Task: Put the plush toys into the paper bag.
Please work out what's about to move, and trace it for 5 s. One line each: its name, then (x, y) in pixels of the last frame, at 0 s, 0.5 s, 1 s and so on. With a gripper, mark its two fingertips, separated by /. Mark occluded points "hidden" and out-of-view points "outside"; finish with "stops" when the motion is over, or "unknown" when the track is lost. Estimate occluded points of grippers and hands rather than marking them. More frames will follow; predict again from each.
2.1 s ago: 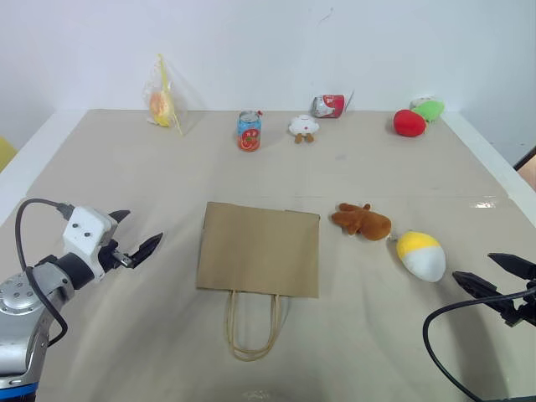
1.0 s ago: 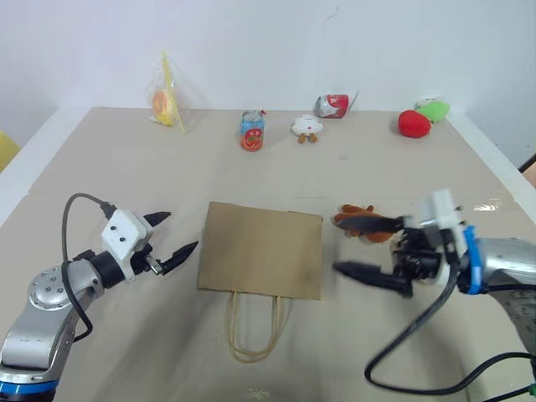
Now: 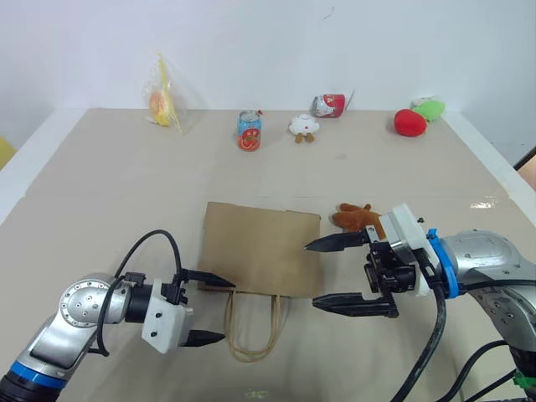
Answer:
brown paper bag: (259, 251) (259, 251) (259, 251) (259, 251) (259, 251) (260, 251) (262, 230) (264, 208) stops
left gripper: (236, 286)/(226, 337) (245, 292)/(232, 341) (252, 301)/(238, 353) (250, 293)/(239, 341) (252, 308)/(244, 339) (254, 322)/(249, 338) (255, 255)/(256, 260) (260, 187)/(262, 194) (264, 190)/(266, 194) (266, 175)/(267, 179) (266, 162)/(268, 166)
right gripper: (304, 247)/(312, 302) (305, 243)/(310, 297) (305, 242)/(308, 295) (305, 242)/(308, 295) (304, 243)/(308, 296) (303, 245)/(308, 298) (300, 243)/(307, 299) (296, 234)/(300, 278) (283, 226)/(284, 231) (275, 219)/(275, 223) (262, 221)/(262, 226)

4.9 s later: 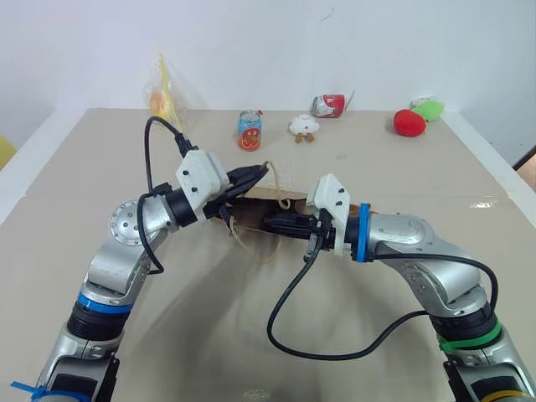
brown paper bag: (264, 210) (266, 210) (261, 214) (258, 214) (251, 211) (253, 211) (255, 207) (253, 210) (255, 211) (253, 205) (253, 201)
left gripper: (266, 166)/(268, 170) (266, 147)/(269, 152) (265, 135)/(268, 139) (267, 132)/(270, 136) (264, 112)/(267, 117) (263, 112)/(266, 117) (258, 136)/(261, 141) (241, 141)/(244, 144) (242, 154)/(244, 158) (242, 162)/(245, 166) (247, 166)/(249, 170)
right gripper: (263, 219)/(263, 224) (257, 228)/(257, 233) (260, 244)/(260, 248) (260, 241)/(260, 245) (260, 240)/(260, 244) (261, 240)/(261, 244) (269, 229)/(269, 233) (270, 231)/(269, 235) (272, 230)/(271, 235) (295, 225)/(292, 233) (345, 218)/(334, 235)

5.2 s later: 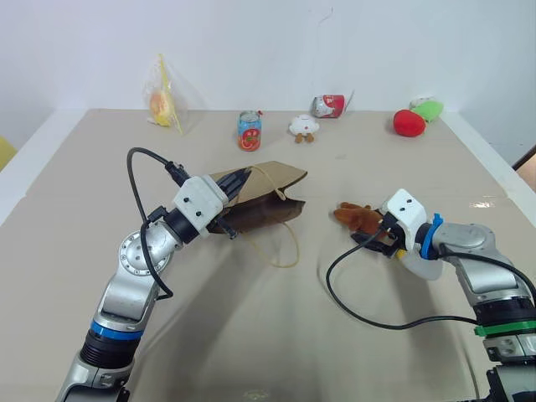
brown paper bag: (253, 199) (251, 195) (250, 192) (250, 190) (251, 191) (244, 178) (217, 170) (217, 178) (240, 193) (242, 196) (245, 198)
brown plush animal: (363, 220) (332, 207) (294, 203) (261, 209) (247, 212) (243, 207) (239, 189) hidden hidden hidden hidden
left gripper: (249, 168)/(251, 172) (243, 161)/(246, 165) (235, 152)/(237, 156) (234, 148)/(237, 153) (246, 145)/(249, 149) (252, 142)/(254, 146) (251, 149)/(254, 154) (256, 151)/(259, 155) (268, 149)/(271, 153) stops
right gripper: (365, 214)/(351, 235) (336, 203)/(330, 220) (301, 198)/(299, 215) (268, 203)/(266, 220) (252, 206)/(250, 220) (246, 201)/(243, 215) (239, 184)/(236, 198) (237, 182)/(234, 196) (238, 189)/(234, 203) (248, 191)/(239, 215) (295, 206)/(284, 230)

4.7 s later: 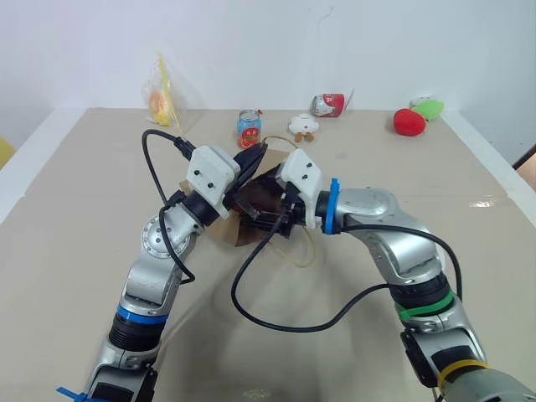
yellow and white plush egg: (420, 255) (422, 255) (424, 255) (403, 244) (345, 220) (287, 197) (272, 192) (271, 196) (264, 193) (263, 193) (271, 188)
left gripper: (265, 142)/(268, 146) (268, 148)/(271, 152) (272, 154)/(274, 158) (273, 155)/(276, 159) (273, 151)/(276, 155) (272, 147)/(276, 152) (274, 146)/(277, 150) (275, 144)/(279, 149) (274, 143)/(276, 148) (268, 141)/(272, 145) (265, 134)/(268, 139)
right gripper: (252, 193)/(244, 219) (324, 214)/(311, 237) (397, 234)/(379, 256) (400, 236)/(386, 252) (341, 212)/(329, 229) (283, 188)/(272, 207) (271, 179)/(258, 203) (276, 181)/(260, 208) (312, 206)/(293, 233) (308, 231)/(301, 241) (309, 219)/(308, 224)

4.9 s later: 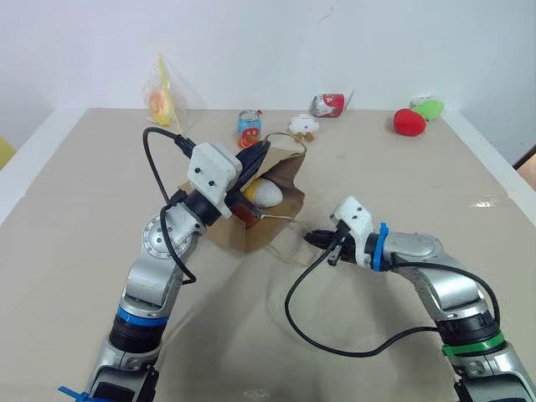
brown paper bag: (247, 198) (275, 186) (260, 195) (260, 195) (260, 196) (261, 196) (262, 197) (261, 197) (260, 196) (259, 196) (264, 203)
brown plush animal: (246, 212) (285, 199) (269, 208) (268, 207) (267, 206) (266, 206) (265, 207) hidden hidden hidden hidden
yellow and white plush egg: (264, 193) (297, 172) (290, 187) (289, 187) (288, 187) (289, 187) (289, 186) hidden hidden hidden hidden
left gripper: (267, 140)/(271, 144) (255, 112)/(258, 117) (237, 131)/(240, 135) (227, 137)/(241, 152) (216, 144)/(242, 169) (212, 165)/(238, 199) (214, 184)/(237, 222) (219, 186)/(245, 220) (226, 186)/(246, 211) (231, 190)/(238, 200) (222, 193)/(224, 197)
right gripper: (306, 234)/(304, 239) (324, 158)/(322, 163) (322, 178)/(321, 183) (335, 173)/(332, 181) (348, 168)/(342, 180) (313, 186)/(309, 195) (263, 206)/(261, 210) (248, 203)/(247, 207) (249, 200)/(248, 204) (266, 186)/(261, 197) (348, 122)/(335, 154)

